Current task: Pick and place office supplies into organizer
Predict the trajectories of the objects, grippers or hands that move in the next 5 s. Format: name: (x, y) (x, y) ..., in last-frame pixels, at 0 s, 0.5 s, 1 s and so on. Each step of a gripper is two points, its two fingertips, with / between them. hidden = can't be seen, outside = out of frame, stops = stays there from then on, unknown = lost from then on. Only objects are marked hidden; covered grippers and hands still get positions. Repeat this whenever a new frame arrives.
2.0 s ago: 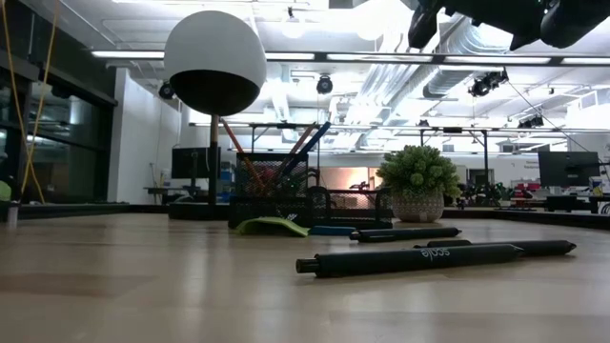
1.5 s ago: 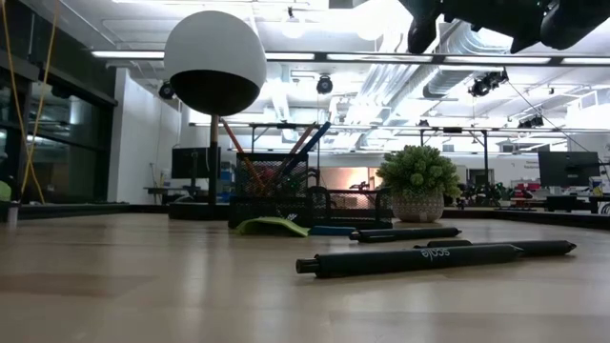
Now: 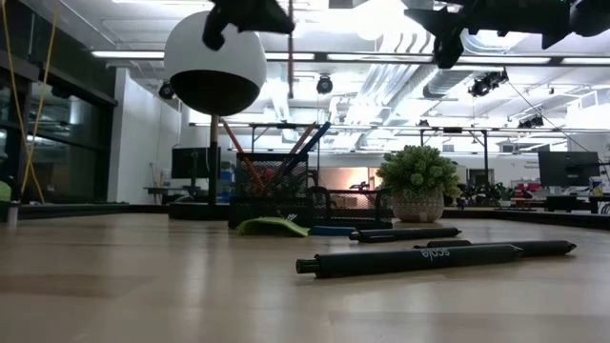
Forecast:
orange pencil: (291, 46) (264, 94) (258, 127) (260, 150) (263, 165) (271, 168) stops
robot's left gripper: (294, 14)/(294, 14) (268, 67)/(268, 67) (258, 91)/(258, 91) (267, 112)/(267, 112) (262, 114)/(272, 111) (291, 82)/(302, 71) (319, 17)/outside (308, 12)/outside (300, 31)/(302, 1) (304, 26)/outside (304, 30)/outside
robot's right gripper: outside/(403, 11) outside/(402, 14) outside/(401, 16) outside/(401, 16) outside/(401, 16) outside/(402, 17) (420, 32)/(413, 50) (465, 89)/(455, 104) (489, 151)/(473, 160) (481, 212)/(464, 211) (466, 236)/(451, 234)

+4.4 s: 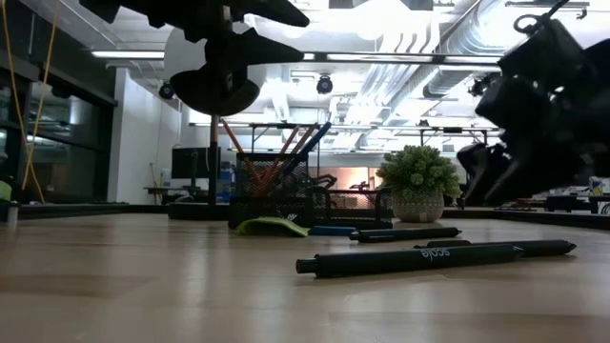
black pen: (405, 233) (409, 234) (426, 236) (426, 236) (426, 236) (426, 236) (424, 236) (391, 218) (381, 213) (378, 218) (375, 228)
robot's left gripper: (301, 32)/(304, 1) (304, 30)/outside (304, 30)/outside (304, 31)/outside (304, 31)/(309, 1) (303, 32)/(308, 2) (303, 32)/(308, 2) (303, 33)/(309, 3) (282, 102)/(288, 75) (335, 121)/(344, 101) (338, 138)/(349, 121)
robot's right gripper: (482, 203)/(465, 203) (466, 230)/(451, 228) (456, 216)/(443, 217) (450, 208)/(438, 207) (446, 214)/(434, 214) (442, 234)/(430, 233) (451, 244)/(438, 243) (452, 249)/(451, 249) (446, 243)/(446, 243) (446, 241)/(446, 241) (441, 226)/(441, 226)

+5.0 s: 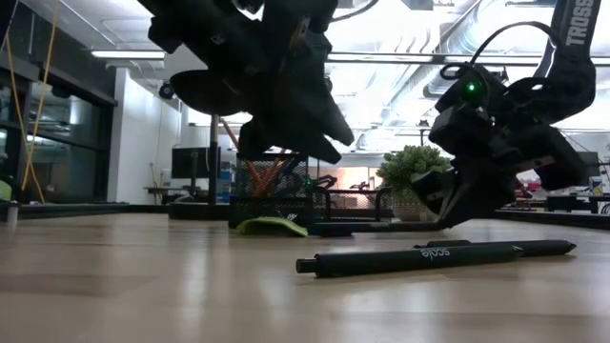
black pen: (375, 228) (355, 220) (330, 209) (315, 201) (309, 203) (300, 184) (296, 158) (293, 139) (291, 119) (286, 130) (280, 160)
robot's left gripper: (338, 138)/(349, 121) (327, 151)/(338, 131) (319, 182)/(342, 152) (336, 191)/(359, 159) (360, 175)/(367, 166) (346, 177)/(347, 176) (336, 91)/(337, 89) (312, 55)/(313, 54) (313, 73)/(314, 73) (303, 94)/(306, 93) (294, 103)/(300, 102)
robot's right gripper: (441, 226)/(441, 226) (426, 205)/(426, 205) (403, 178)/(403, 178) (381, 154)/(381, 154) (380, 156)/(380, 156) (384, 155)/(384, 155) (403, 128)/(403, 129) (426, 128)/(426, 128) (436, 130)/(436, 130) stops

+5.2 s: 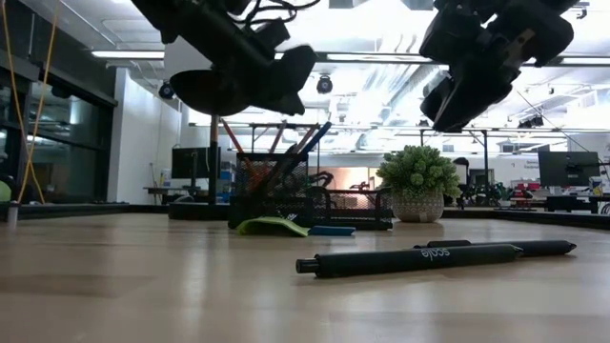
robot's left gripper: (296, 101)/(303, 100) (320, 46)/(325, 38) (298, 9)/outside outside outside outside outside outside outside (260, 55)/(262, 24) (302, 175)/(312, 160)
robot's right gripper: (434, 128)/(434, 128) (492, 102)/(492, 102) outside outside outside (536, 77)/(498, 106) (560, 165)/(527, 177) (584, 199)/(548, 203) (575, 218)/(543, 220) outside/(581, 214) outside

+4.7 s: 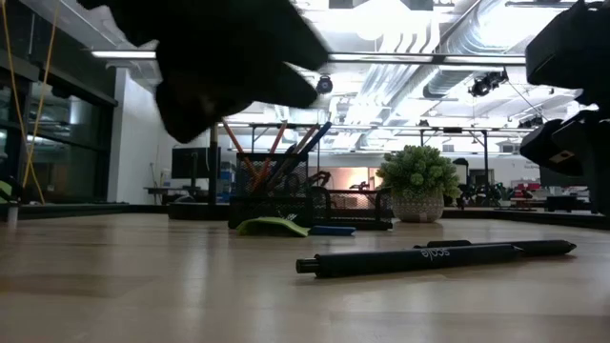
black pen with white logo: (410, 259) (410, 259) (410, 259) (410, 259) (411, 259) (412, 259) (413, 258) (374, 182) (336, 105) (303, 61) (280, 65)
black pen: (495, 249) (495, 249) (495, 249) (495, 249) (494, 249) (494, 249) (494, 249) (485, 248) (475, 248) (470, 248) (470, 248)
robot's left gripper: (305, 57)/(311, 23) (291, 199)/(301, 188) (303, 191)/(335, 160) (311, 226)/(353, 200) (320, 249)/(340, 247) (290, 280)/(304, 292) (266, 305)/(269, 310) (255, 244)/(255, 244) (264, 92)/(264, 92) (255, 29)/(255, 29) (218, 36)/(218, 36)
robot's right gripper: outside outside outside outside outside outside outside outside outside outside/(603, 202) outside/(585, 193)

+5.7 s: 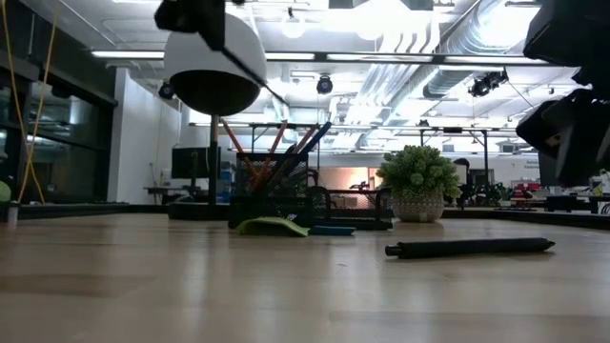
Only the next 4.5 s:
black pen: (277, 172) (277, 172) (277, 172) (277, 172) (277, 172) (272, 173) (264, 174) (261, 175) stops
black pen with white logo: (248, 71) (247, 99) (247, 127) (248, 131) (250, 137) (258, 138) (266, 137) (263, 158) (261, 174) (261, 174)
robot's left gripper: (217, 31)/(217, 31) (212, 71)/(212, 71) (215, 73)/(215, 73) (217, 76)/(217, 76) (220, 78)/(220, 78) (227, 81)/(227, 81) (245, 85)/(246, 85) (245, 101)/(245, 100) (245, 101)/(264, 92) (293, 8)/outside
robot's right gripper: outside/(571, 183) (597, 155)/(560, 172) (597, 154)/(559, 171) (597, 154)/(559, 171) (595, 146)/(557, 165) (590, 139)/(553, 159) (583, 136)/(547, 156) (581, 136)/(546, 156) (581, 136)/(546, 156) outside/(571, 164)

